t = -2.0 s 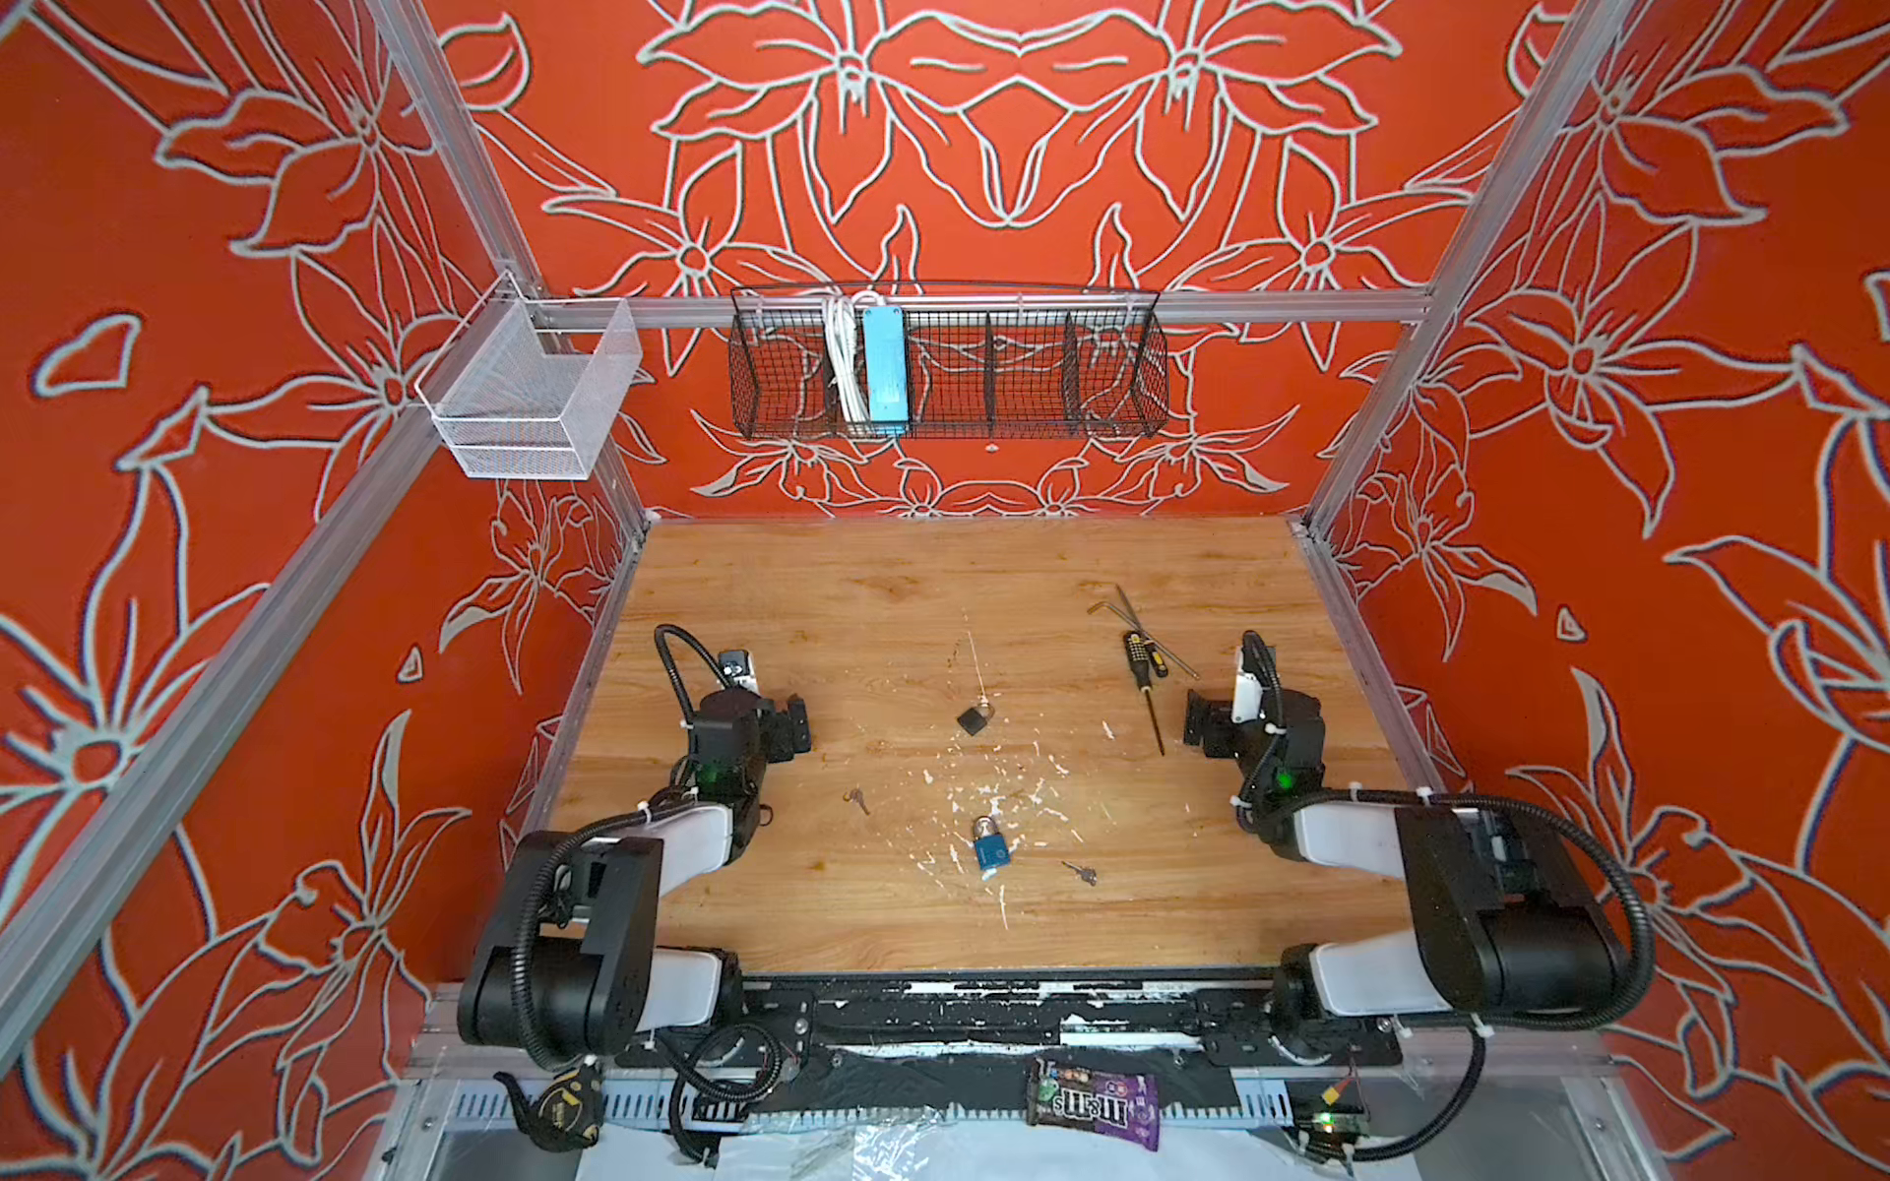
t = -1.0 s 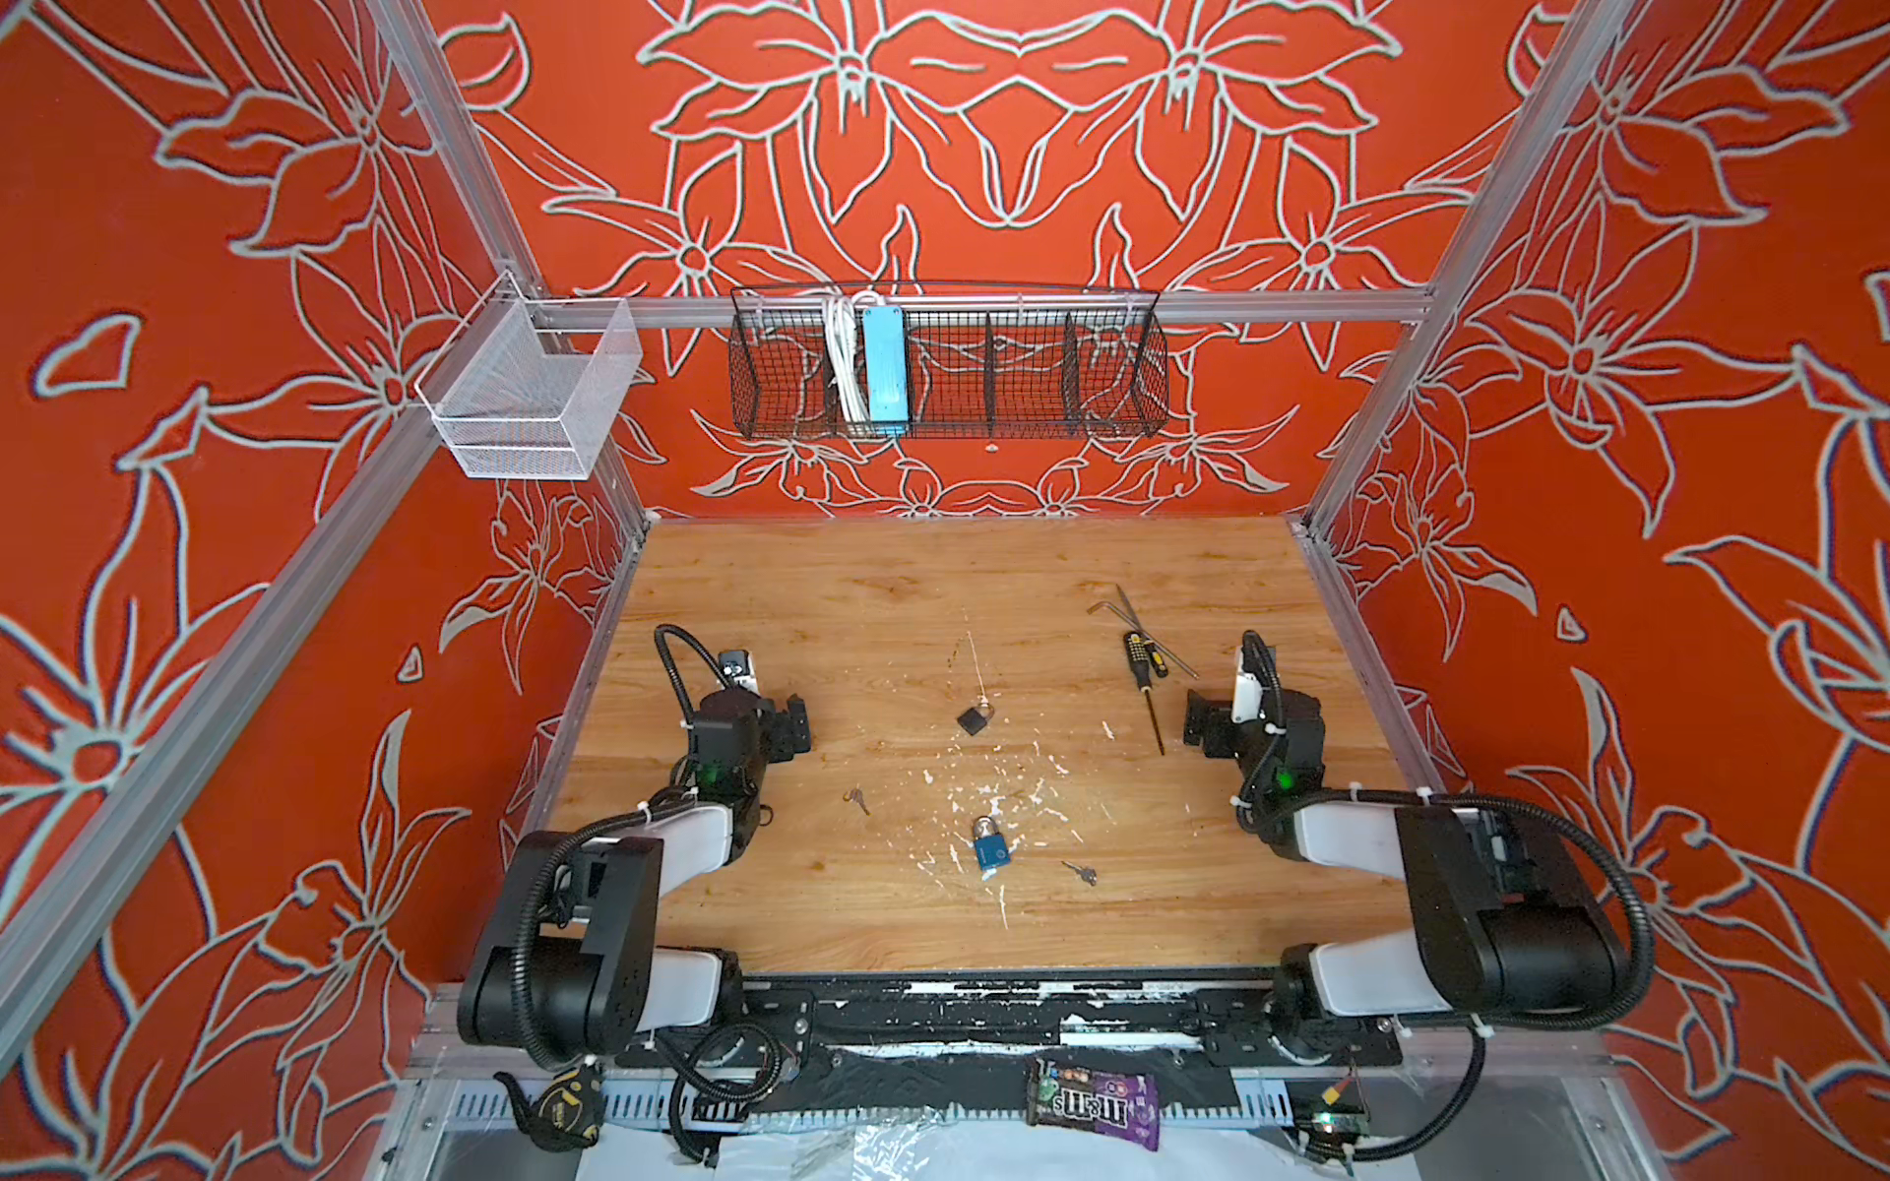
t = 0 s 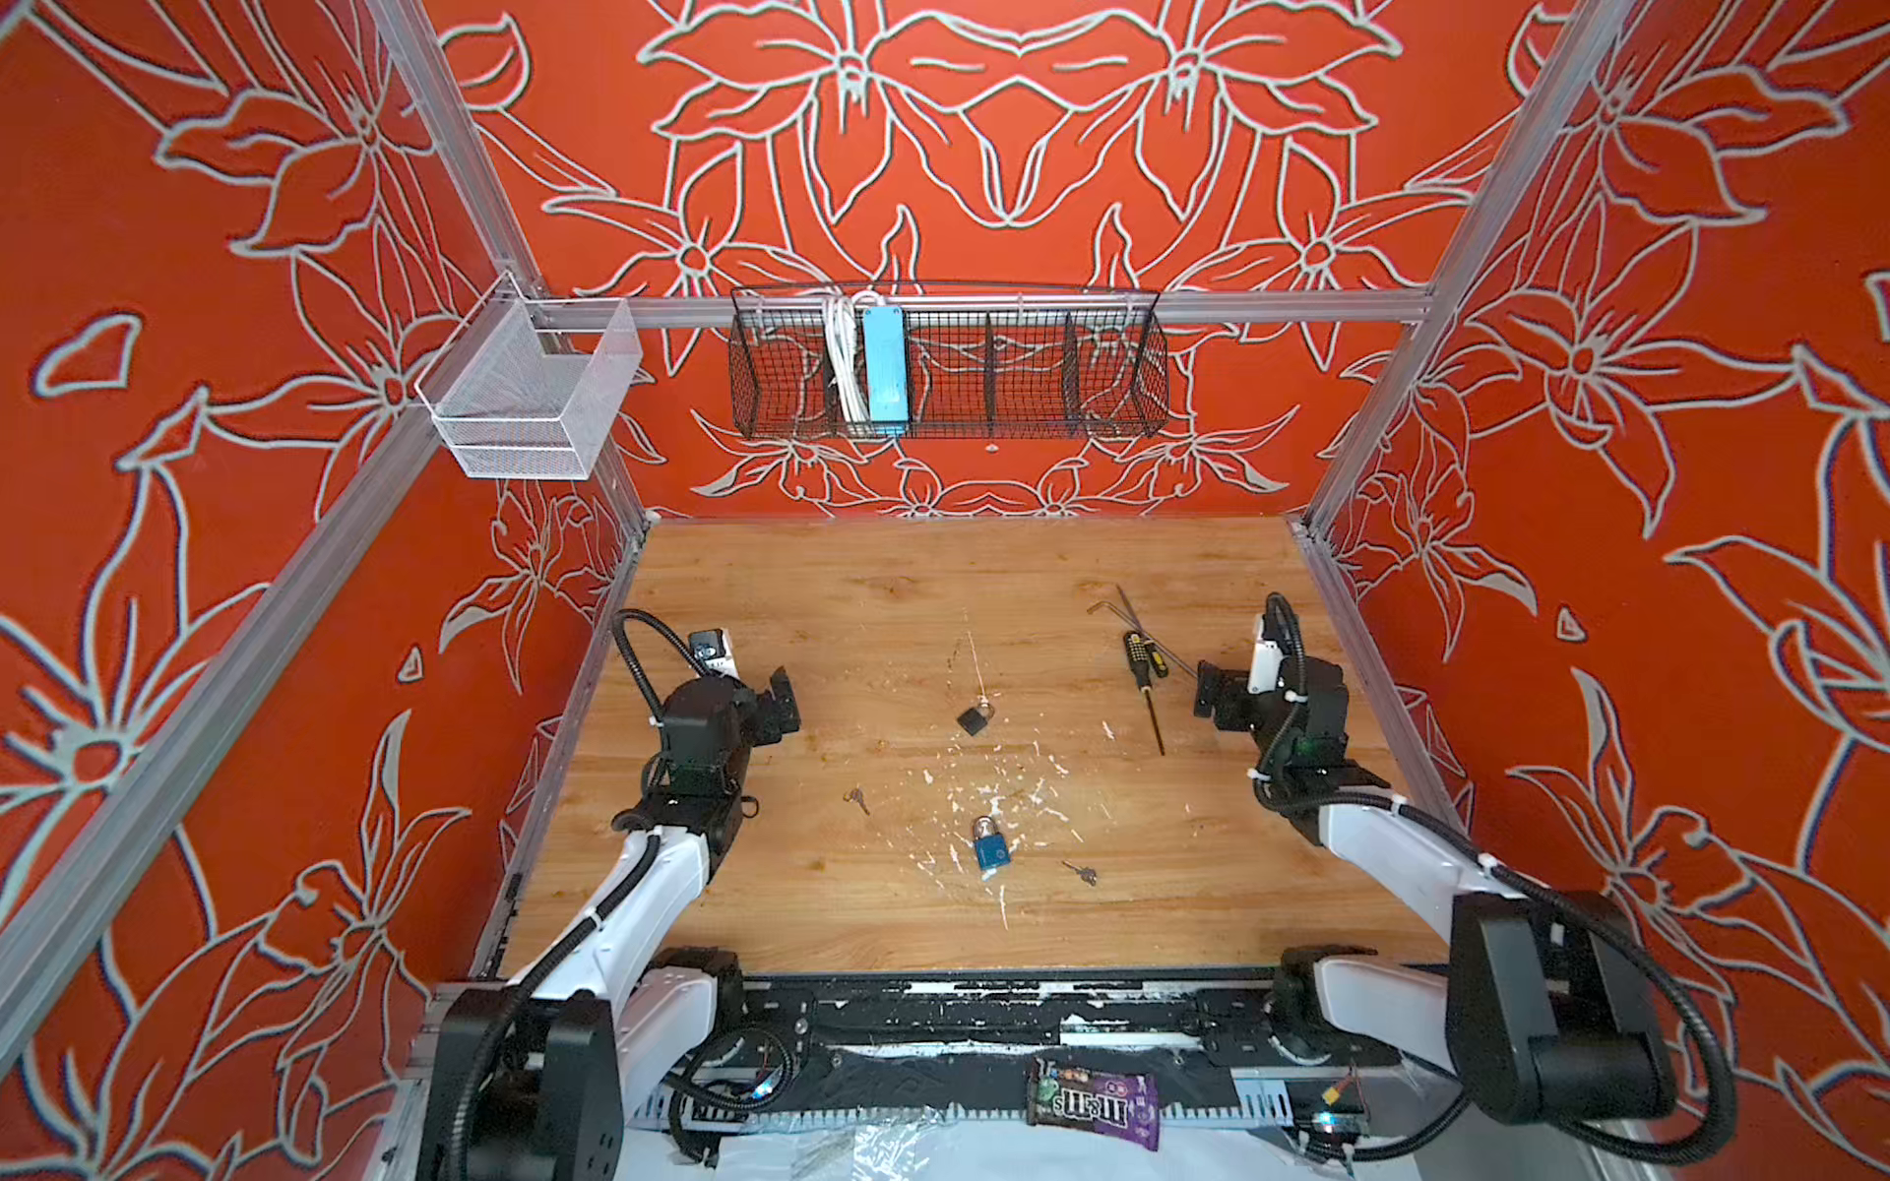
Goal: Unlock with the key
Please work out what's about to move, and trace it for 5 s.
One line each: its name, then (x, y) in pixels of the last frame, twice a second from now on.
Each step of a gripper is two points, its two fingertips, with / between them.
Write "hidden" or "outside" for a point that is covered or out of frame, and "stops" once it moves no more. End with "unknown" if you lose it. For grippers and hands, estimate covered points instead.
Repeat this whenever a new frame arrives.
robot's left gripper: (708, 684)/(782, 672) (719, 678)/(784, 649) (738, 710)/(796, 676) (797, 741)/(854, 714) (861, 775)/(923, 757) (910, 794)/(975, 783) (918, 805)/(983, 790) stops
robot's right gripper: (1202, 664)/(1274, 668) (1208, 647)/(1274, 671) (1190, 683)/(1252, 710) (1158, 721)/(1220, 744) (1117, 770)/(1178, 783) (1093, 811)/(1148, 818) (1079, 848)/(1114, 851) (1082, 862)/(1103, 863) (1086, 867)/(1096, 868) (1082, 868)/(1083, 868) (1066, 844)/(1067, 844)

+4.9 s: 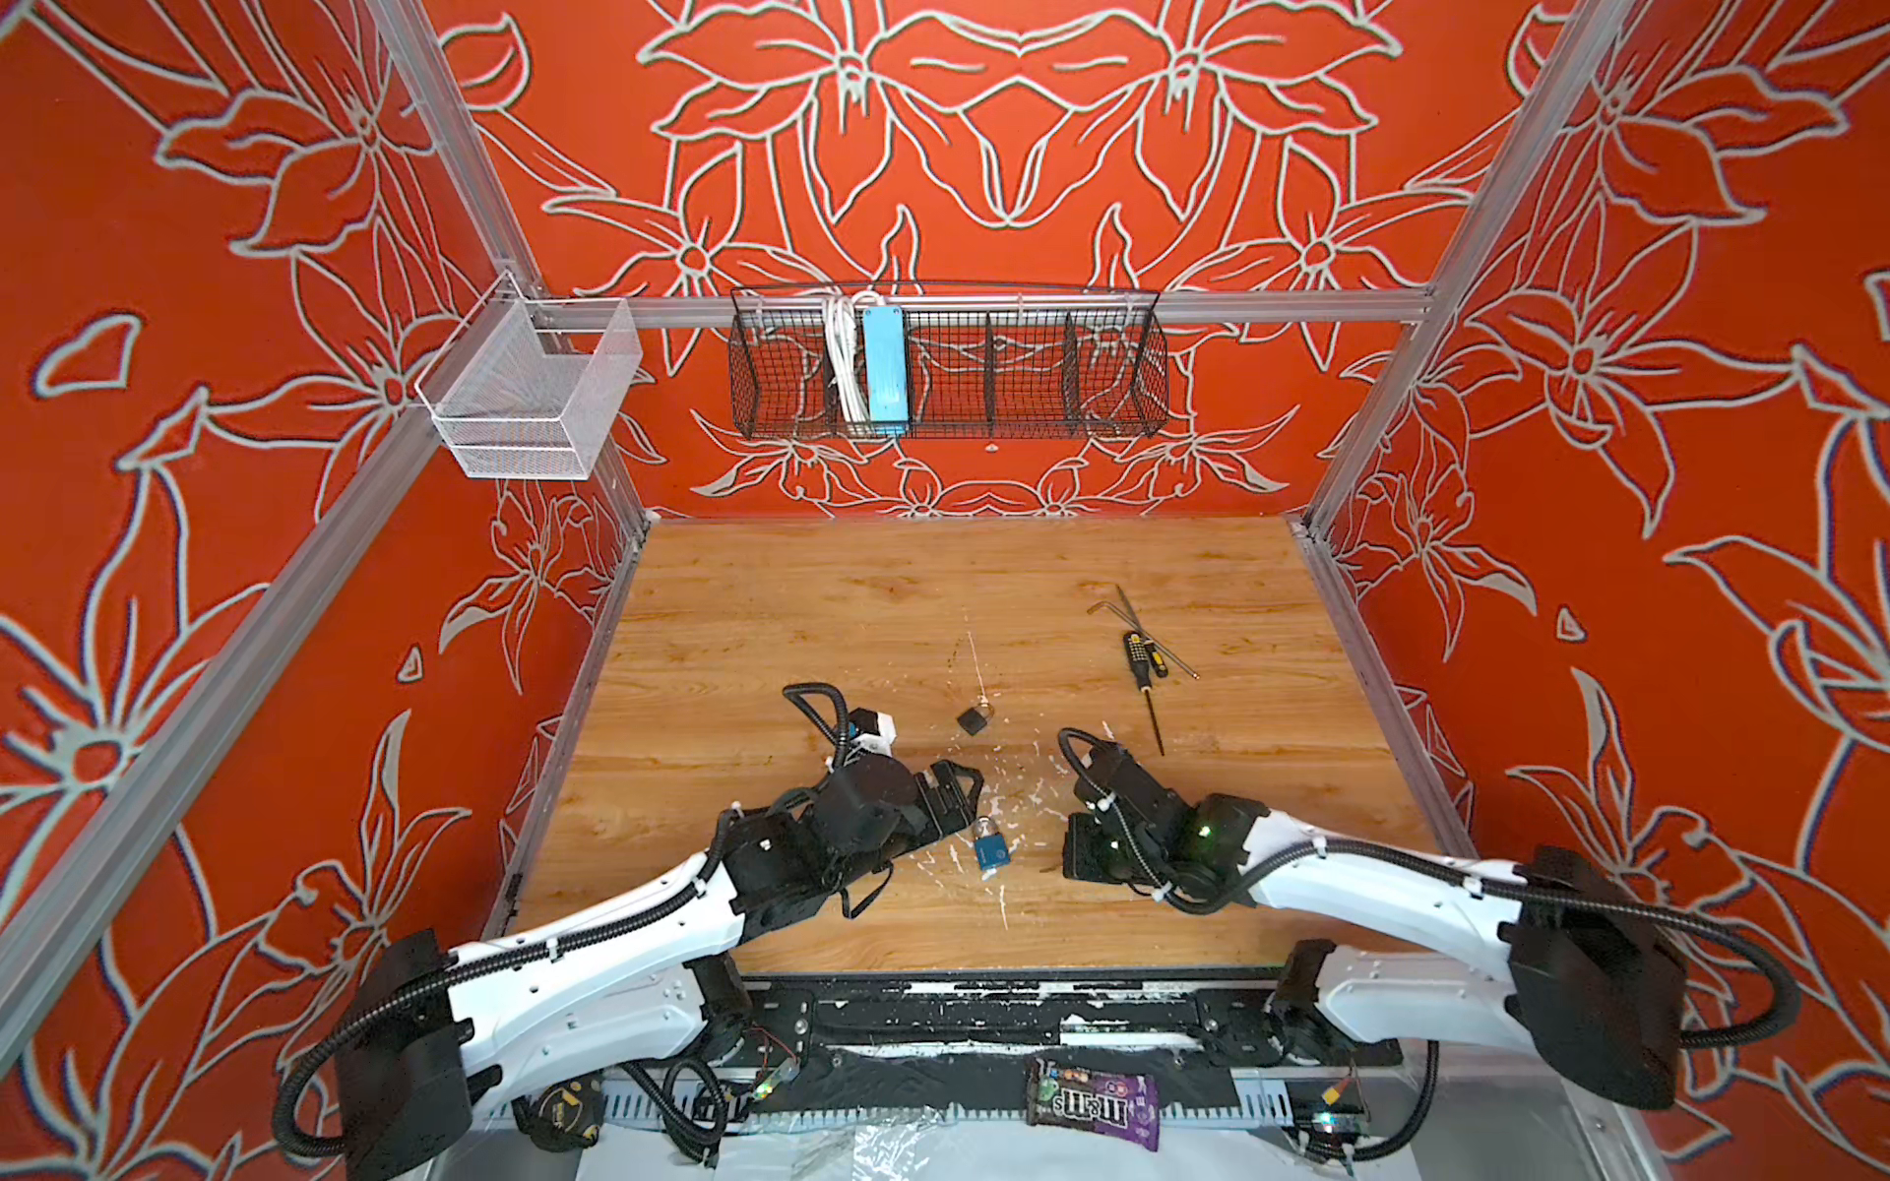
small silver key: (1066, 865) (1079, 813) (1064, 779) (1045, 751) (1033, 736) (1031, 733) (1028, 730) (1025, 729) (1022, 729) (993, 698) (997, 678)
robot's left gripper: (921, 805)/(980, 778) (960, 791)/(1010, 754) (1000, 786)/(1040, 738) (1025, 780)/(1055, 724) (1050, 770)/(1069, 708) (1039, 747)/(1050, 700) (1025, 732)/(1030, 713) (1023, 727)/(1023, 724) (1021, 729)/(1021, 728) (990, 699)/(991, 697) (993, 679)/(995, 679)
robot's right gripper: (1067, 850)/(1068, 850) (1087, 807)/(1088, 807) (1077, 779)/(1078, 780) (1051, 756)/(1051, 756) (1031, 741)/(1032, 741) (1031, 740)/(1031, 740) (1033, 742)/(1034, 742) (1036, 740)/(1037, 740) (1038, 740)/(1039, 740) (1047, 738)/(1073, 735) (1054, 746)/(1084, 741)

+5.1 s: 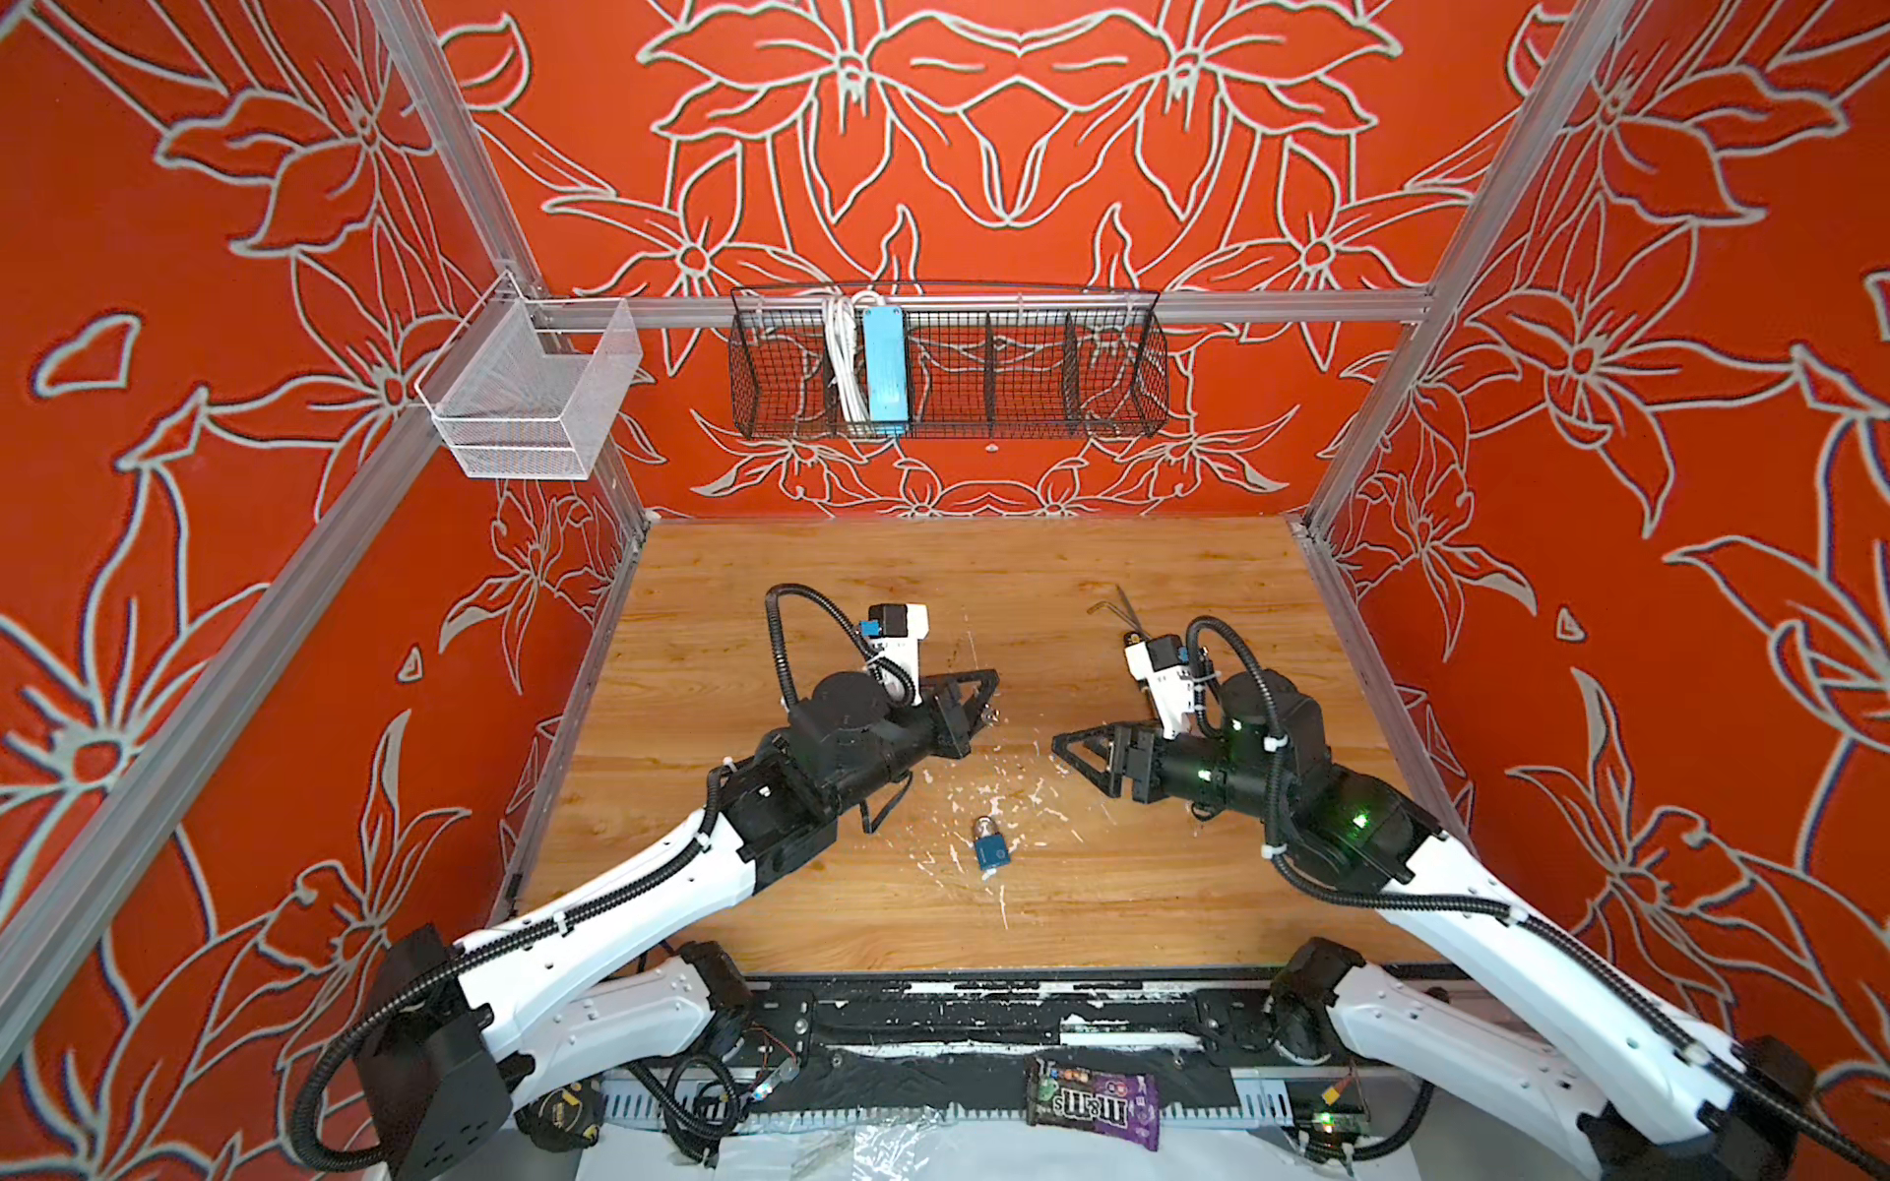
small silver key: (998, 676) (1023, 674) (1039, 671) (1045, 668) (1045, 669) (1045, 670) (1046, 681) (1052, 697) (1070, 754) (1083, 800) (1087, 821)
robot's left gripper: (995, 676)/(996, 676) (1026, 673)/(1027, 674) (1047, 662)/(1048, 663) (1054, 657)/(1055, 658) (1059, 658)/(1060, 659) (1060, 659)/(1061, 659) (1061, 655)/(1064, 657) (988, 659)/(1035, 663) (928, 789)/(1000, 768) (952, 855)/(1025, 835) (975, 862)/(1034, 844)
robot's right gripper: (1056, 743)/(1084, 739) (1046, 718)/(1057, 711) (1035, 712)/(1038, 704) (1037, 708)/(1037, 700) (1040, 707)/(1040, 698) (1038, 702)/(1038, 697) (1039, 697)/(1039, 695) (1050, 699)/(1051, 698) (1072, 769)/(1073, 769) (1094, 819)/(1097, 820) (1096, 834)/(1099, 835)

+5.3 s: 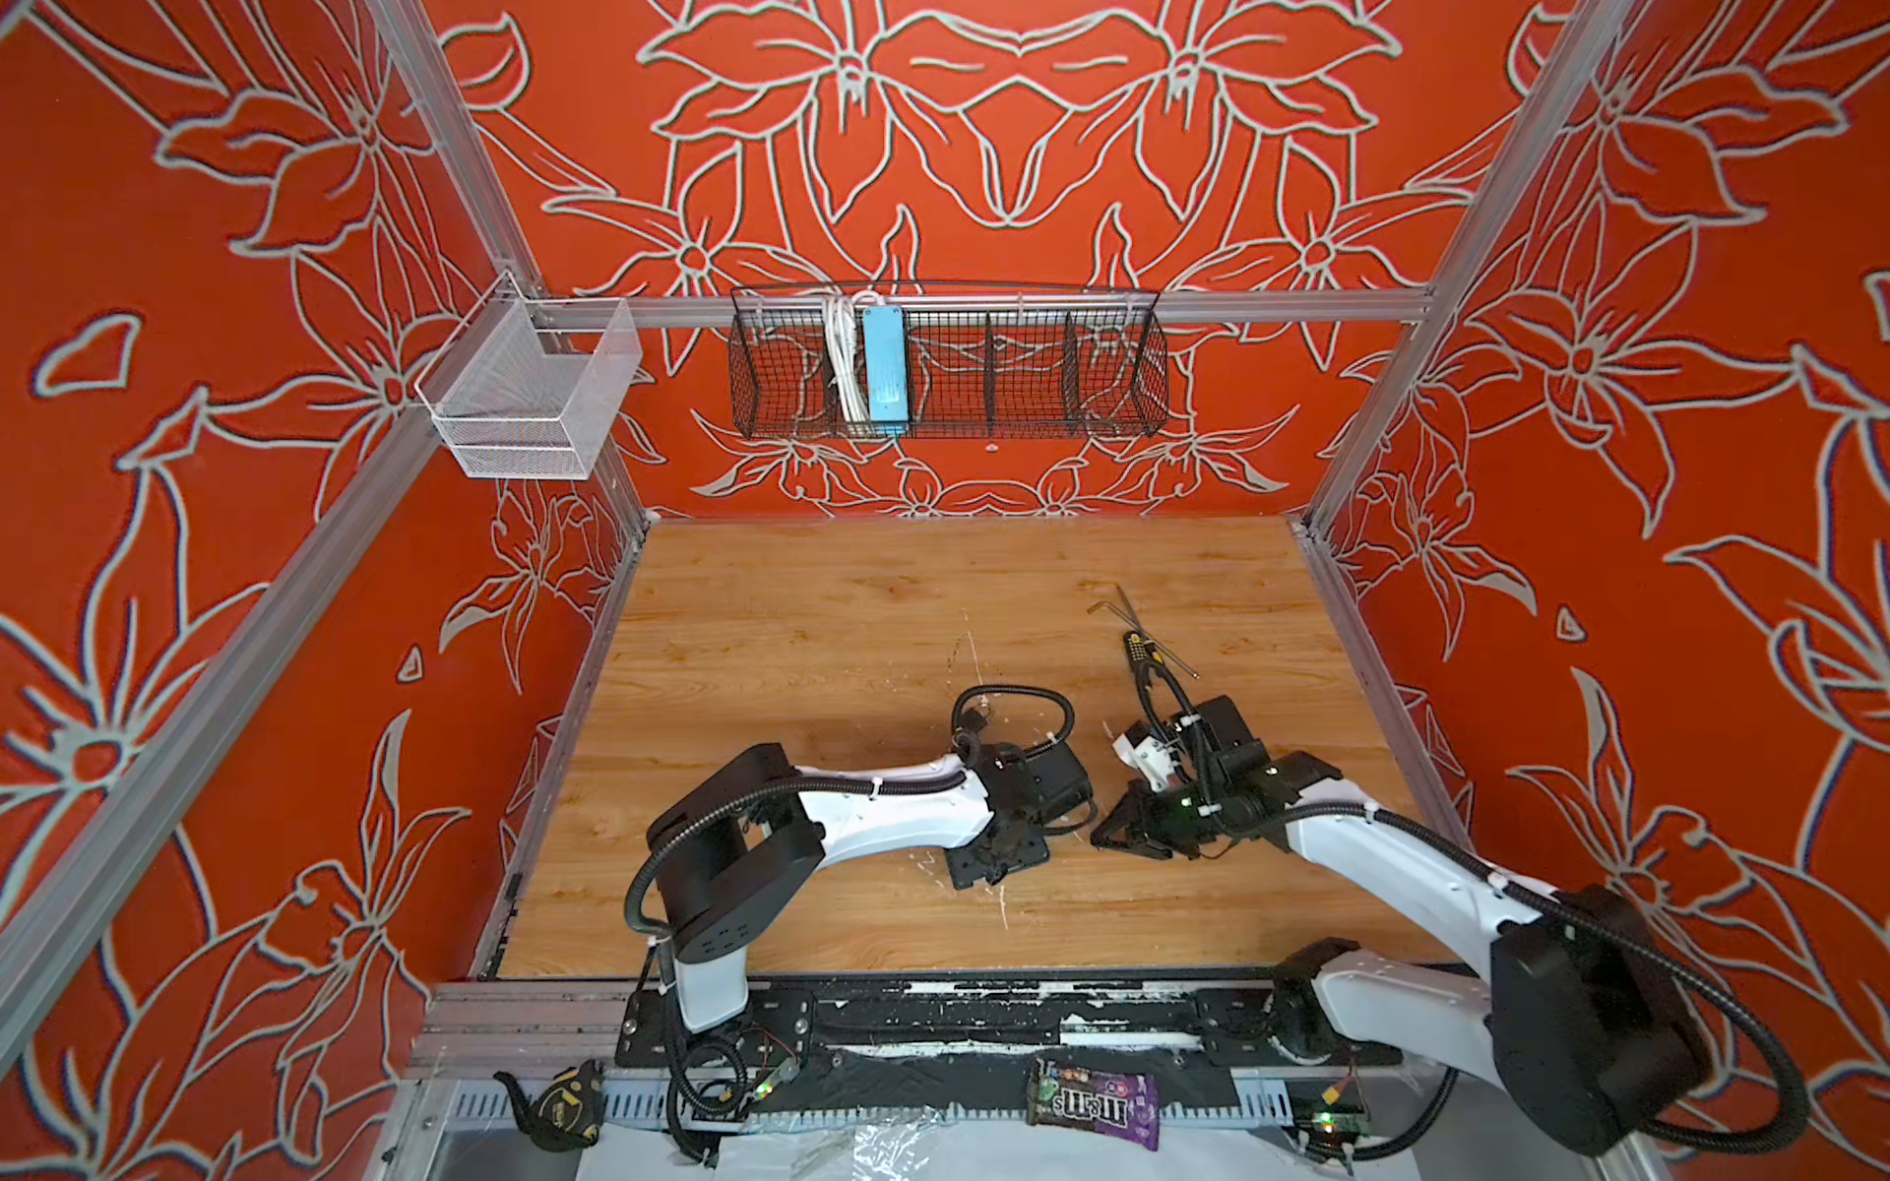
small silver key: (1090, 833) (1087, 831) (1087, 830) (1087, 829) (1087, 827) (1090, 826) (1092, 821) (1075, 826) (1054, 816) stops
robot's left gripper: (971, 868)/(1021, 852) (980, 866)/(1023, 853) (981, 858)/(1014, 851) (981, 857)/(1016, 851) (980, 853)/(1012, 848) (980, 850)/(1007, 844) (991, 816)/(1018, 806) (1005, 790)/(1031, 776) (1014, 780)/(1039, 764) stops
robot's right gripper: (1094, 840)/(1097, 841) (1094, 835)/(1097, 836) (1095, 827)/(1097, 828) (1094, 828)/(1096, 829) (1094, 828)/(1097, 829) (1096, 829)/(1099, 830) (1099, 822)/(1101, 823) (1082, 828)/(1084, 829) (1055, 818)/(1057, 818) stops

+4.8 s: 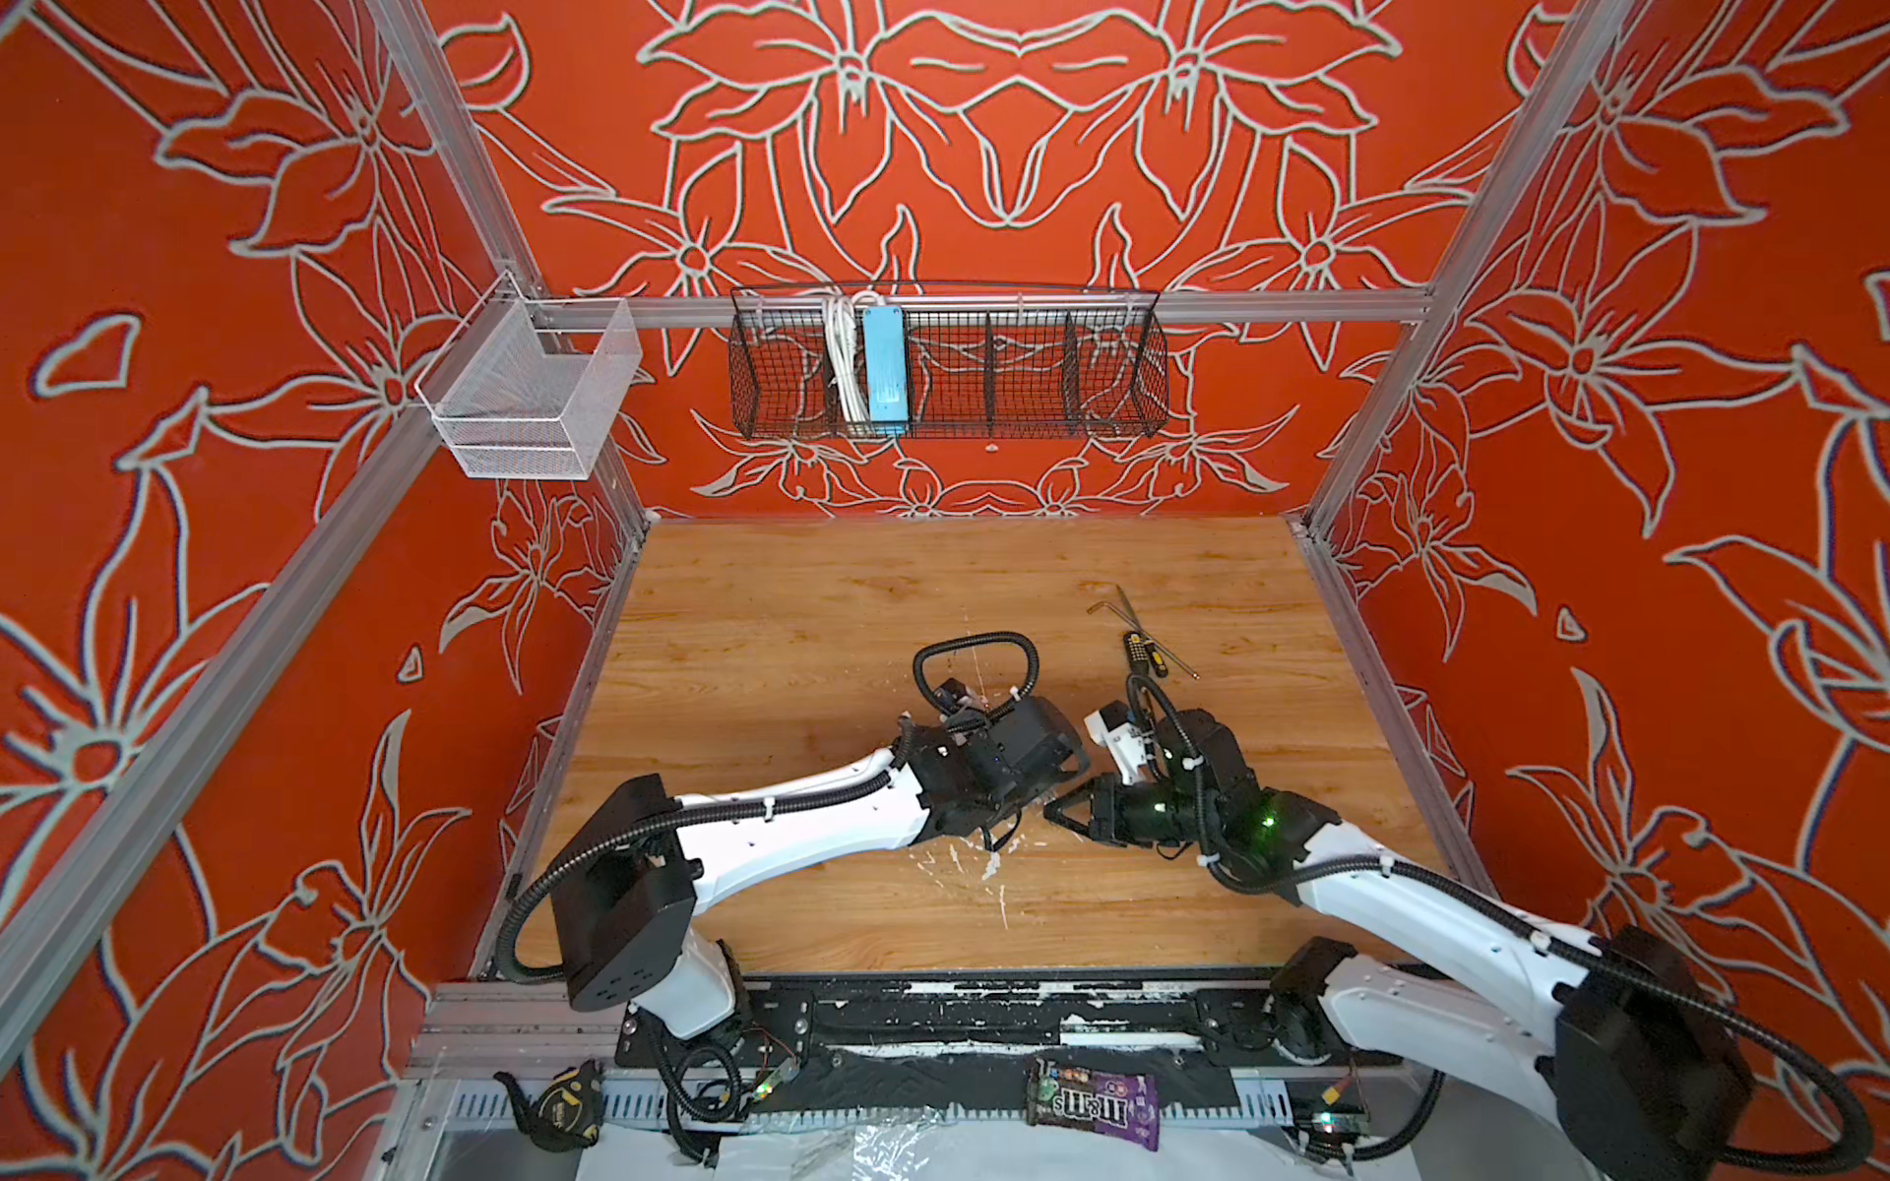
robot's right gripper: (1046, 813)/(1048, 814) (1046, 812)/(1048, 812) (1044, 809)/(1046, 810) (1046, 807)/(1048, 808) (1048, 803)/(1050, 803) (1044, 800)/(1046, 800) (1048, 792)/(1050, 793) (1042, 789)/(1045, 789) (1028, 781)/(1030, 781) (1019, 774)/(1021, 775) (1011, 767)/(1013, 767)

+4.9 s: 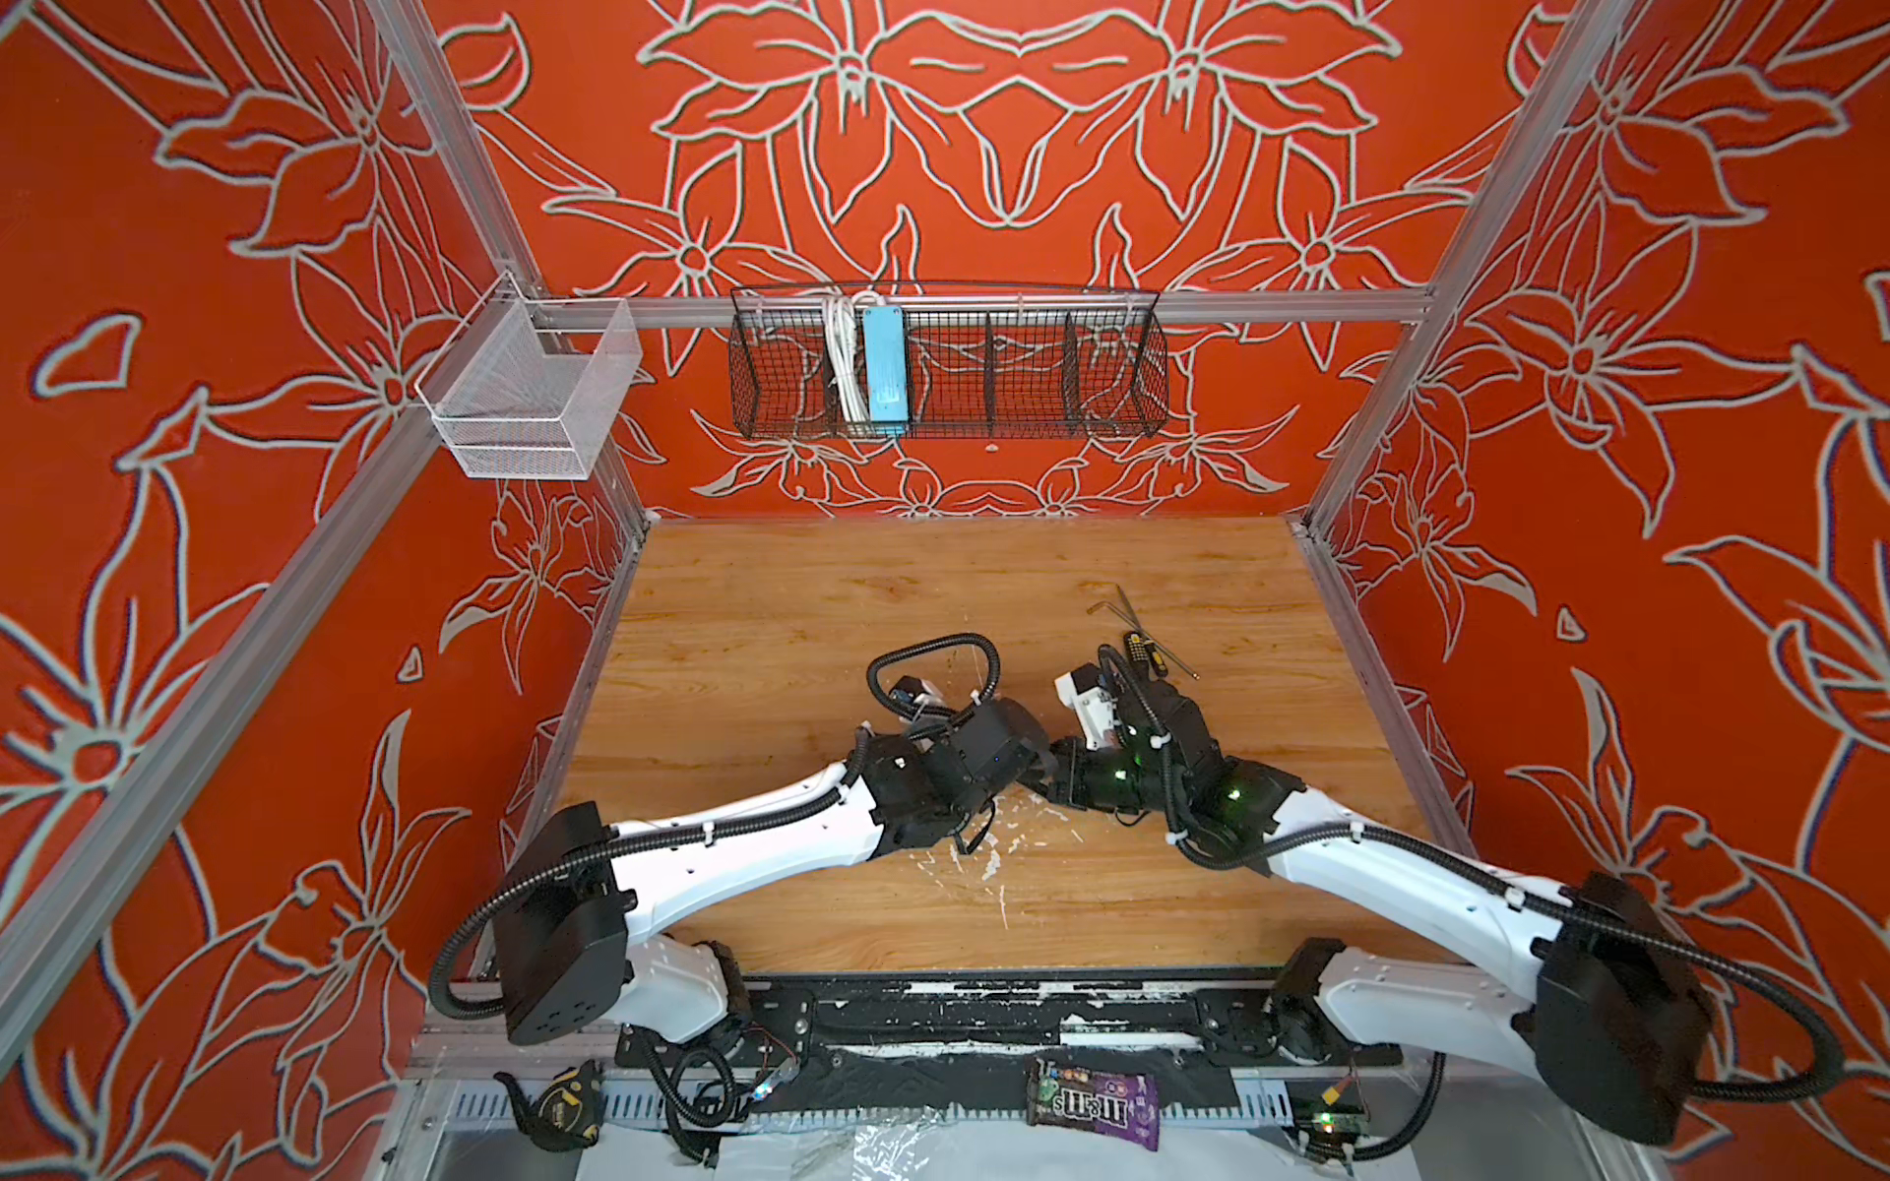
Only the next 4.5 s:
robot's left gripper: (994, 758)/(1014, 738) (1005, 750)/(1024, 730) (1012, 749)/(1031, 728) (1013, 751)/(1031, 731) (1011, 751)/(1030, 730) (1012, 755)/(1031, 735) (1009, 752)/(1029, 733) (1007, 750)/(1028, 732) (1025, 733)/(1047, 719) (1022, 716)/(1045, 703)
robot's right gripper: (1010, 768)/(1012, 769) (1023, 763)/(1025, 763) (1035, 760)/(1047, 758) (1041, 768)/(1046, 768) (1039, 768)/(1039, 768) (1034, 763)/(1034, 763) (1035, 761)/(1035, 761) (1033, 765)/(1035, 765) (1037, 771)/(1048, 771) (1036, 747)/(1048, 751)

